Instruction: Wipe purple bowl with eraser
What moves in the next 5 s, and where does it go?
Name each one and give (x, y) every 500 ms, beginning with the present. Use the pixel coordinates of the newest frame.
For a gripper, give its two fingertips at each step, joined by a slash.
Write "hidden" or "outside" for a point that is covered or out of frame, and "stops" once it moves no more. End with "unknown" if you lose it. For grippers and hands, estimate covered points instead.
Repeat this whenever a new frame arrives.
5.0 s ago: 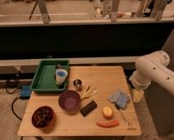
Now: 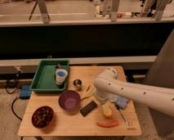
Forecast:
robot's right gripper: (104, 114)/(92, 97) (101, 115)/(89, 100) (98, 115)/(87, 101) (99, 117)/(87, 101) (98, 117)/(87, 102) (99, 117)/(87, 102) (99, 117)/(87, 103) (99, 117)/(88, 103) (98, 116)/(89, 105) (96, 111)/(94, 109) (94, 108)/(93, 107)

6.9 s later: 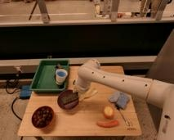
black eraser: (70, 99) (69, 99) (68, 99) (69, 100) (71, 101) (71, 100) (65, 96) (64, 99) (68, 102) (72, 100) (67, 98)
robot's right gripper: (76, 97)/(75, 96) (74, 97)/(73, 96) (74, 97)/(73, 96) (74, 97)/(74, 96) (76, 98)/(75, 97) (76, 96)/(75, 95) (70, 92)/(70, 91) (68, 94)/(67, 94) (71, 100)/(70, 99) (78, 96)/(77, 96) (73, 93)/(72, 92)

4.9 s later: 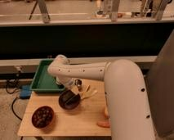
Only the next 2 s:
black eraser: (68, 97) (67, 101) (68, 103) (71, 102) (67, 98)
robot's right gripper: (73, 93)/(73, 92) (71, 96)/(70, 95) (73, 100)/(72, 100) (77, 98)/(76, 97) (72, 94)/(72, 93)

